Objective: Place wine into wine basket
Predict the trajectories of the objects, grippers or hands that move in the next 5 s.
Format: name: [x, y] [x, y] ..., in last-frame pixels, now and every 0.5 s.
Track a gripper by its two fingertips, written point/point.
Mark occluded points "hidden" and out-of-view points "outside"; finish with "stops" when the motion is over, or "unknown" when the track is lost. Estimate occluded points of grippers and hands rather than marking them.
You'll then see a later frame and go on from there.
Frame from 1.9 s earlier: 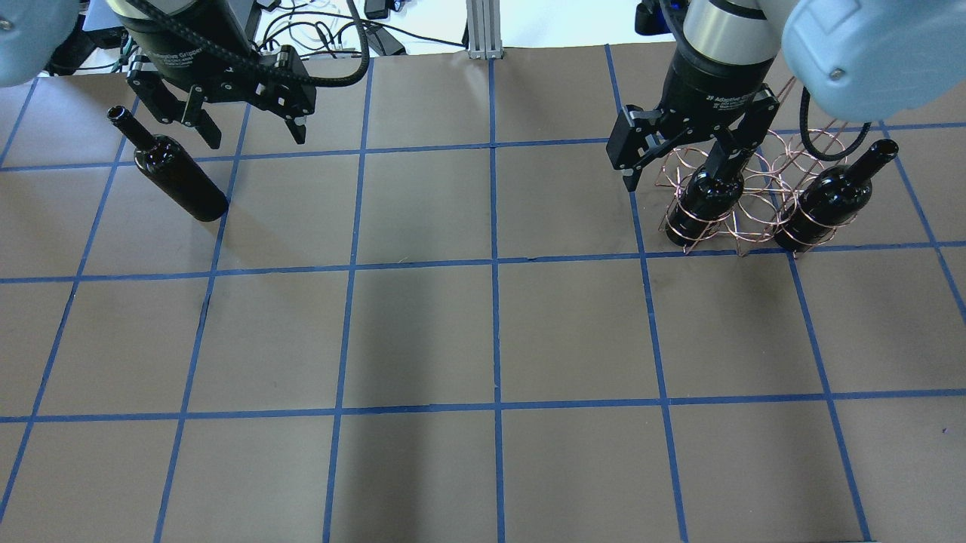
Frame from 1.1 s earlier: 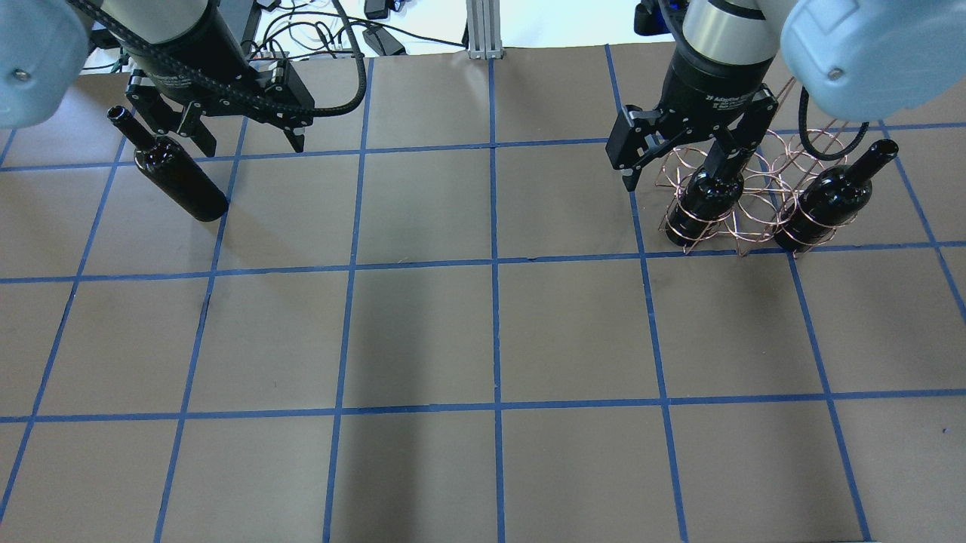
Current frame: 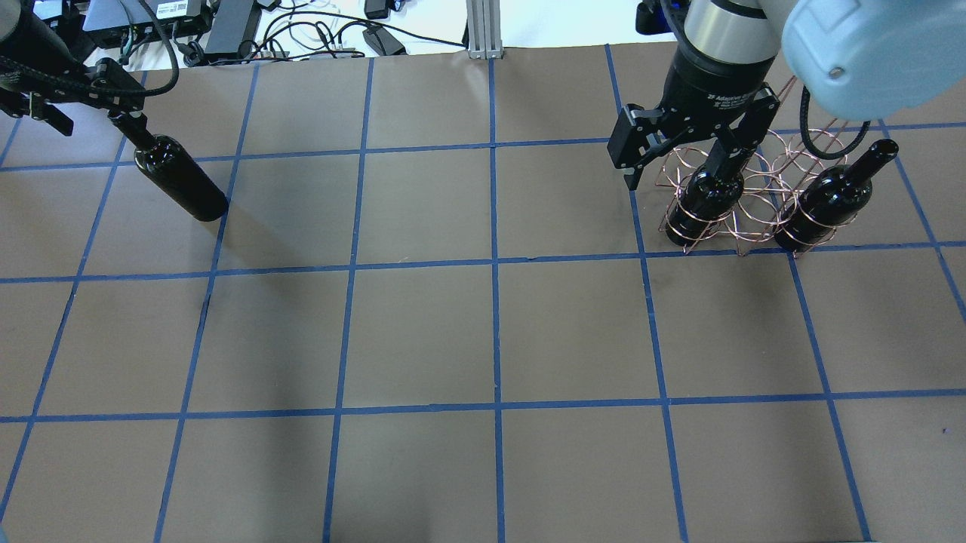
dark wine bottle: [177, 172] [177, 172] [177, 172] [177, 172] [177, 172] [177, 172] [177, 171] [184, 163] [259, 171] [340, 207] [421, 243]
robot's left gripper: [71, 130]/[140, 126] [93, 126]/[154, 122] [96, 131]/[151, 127] [104, 128]/[153, 124] [109, 128]/[152, 125] [114, 129]/[149, 126] [122, 129]/[143, 127] [128, 118]/[149, 117] [221, 115]/[245, 114] [324, 154]/[348, 148] [394, 205]/[415, 193]

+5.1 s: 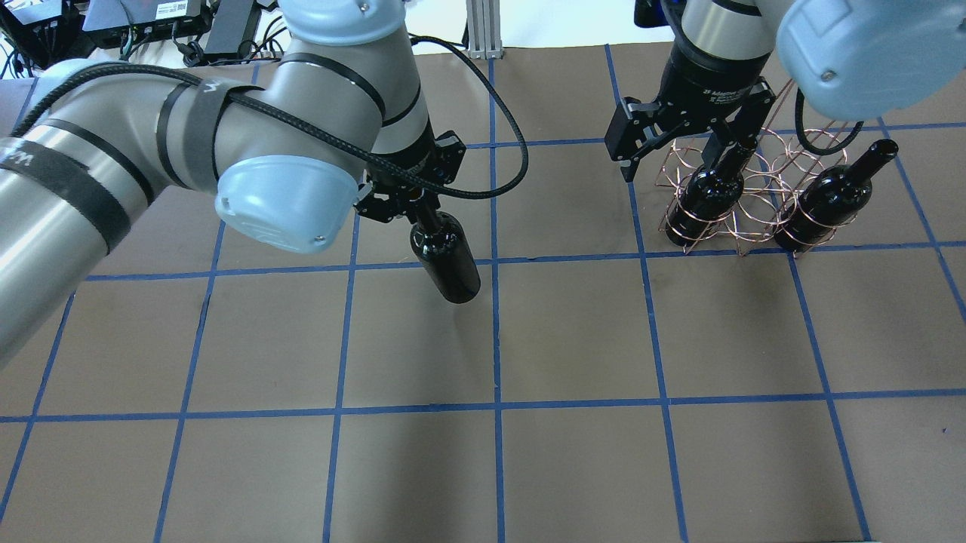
dark wine bottle: [444, 253] [449, 272] [452, 277] [456, 281] [460, 284] [463, 287] stops
robot's left gripper: [408, 215]/[429, 201] [424, 240]/[444, 227] [428, 242]/[448, 230] [434, 247]/[454, 234] [438, 250]/[458, 238] [440, 253]/[461, 241] [434, 256]/[466, 237] [408, 237]/[458, 210] [291, 180]/[353, 166] [181, 157]/[247, 154] [156, 162]/[223, 167]
robot's right gripper: [629, 175]/[705, 163] [630, 176]/[706, 163] [630, 170]/[707, 158] [631, 170]/[708, 157] [633, 170]/[709, 156] [632, 170]/[708, 157] [632, 170]/[708, 157] [632, 172]/[708, 158] [642, 179]/[718, 163] [589, 200]/[665, 185] [492, 230]/[570, 219]

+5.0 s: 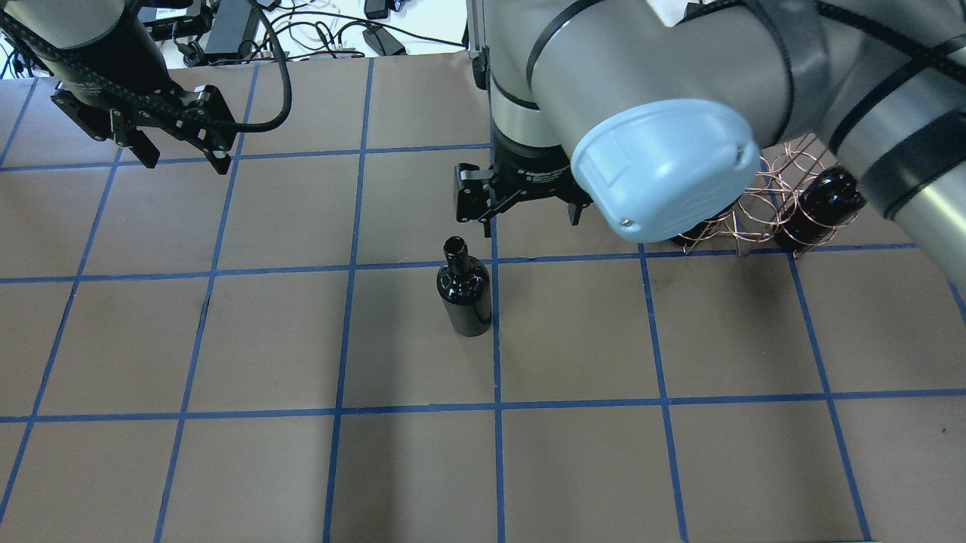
robot's left gripper: [156, 162]/[223, 167] [158, 165]/[225, 170] [162, 163]/[230, 167] [168, 157]/[244, 159] [159, 165]/[241, 168] [153, 167]/[236, 171] stops
robot's right gripper: [492, 230]/[570, 219] [430, 254]/[504, 249] [427, 251]/[492, 246] [435, 247]/[496, 242] [438, 250]/[486, 247] [449, 254]/[477, 252] [459, 256]/[459, 256] [444, 255]/[469, 253] [428, 261]/[496, 255] [436, 269]/[495, 264] [453, 267]/[477, 265]

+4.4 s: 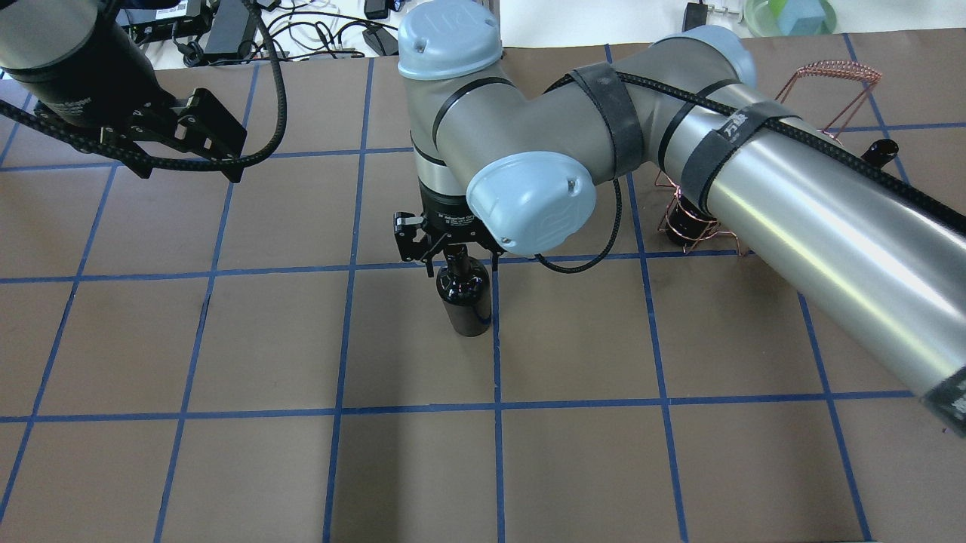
dark wine bottle: [465, 291] [473, 278] [481, 264] [577, 251] [697, 239] [755, 231] [814, 173] [800, 151] [793, 160] [790, 164] [784, 170]
robot's right gripper: [435, 269]/[496, 264] [453, 269]/[477, 267] [467, 242]/[491, 240] [551, 205]/[577, 203] [709, 193]/[738, 189] [832, 163]/[862, 155] [848, 123]/[875, 114] [833, 109]/[859, 100] [825, 119]/[849, 110] [820, 121]/[844, 113] [813, 127]/[836, 119]

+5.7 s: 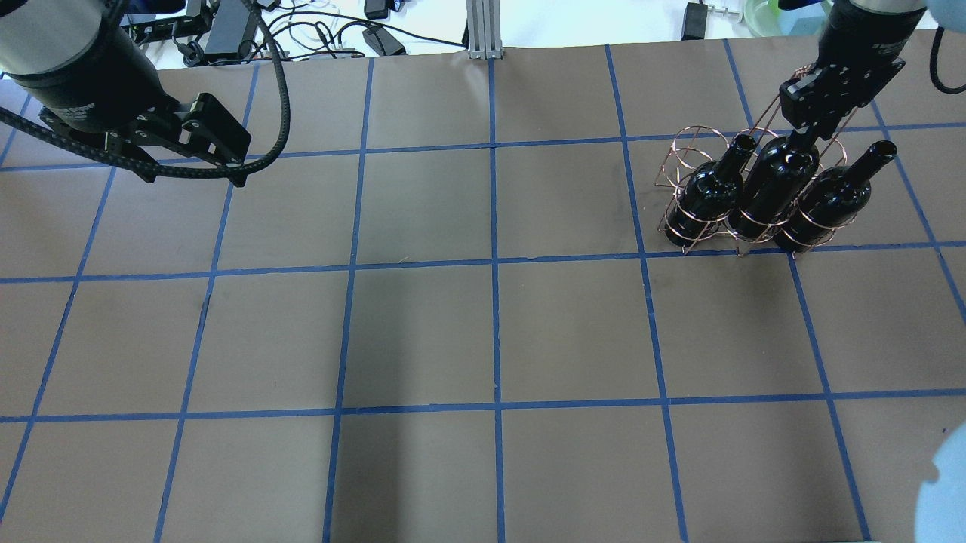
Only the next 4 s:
dark wine bottle: [774, 184] [771, 188] [768, 192] [764, 197] stops
robot's right gripper: [803, 140]/[825, 133] [799, 148]/[821, 140] [795, 155]/[816, 148] [791, 166]/[813, 159] [795, 166]/[838, 151] [811, 142]/[886, 119] [743, 125]/[826, 122] [674, 135]/[755, 131] [641, 144]/[720, 136]

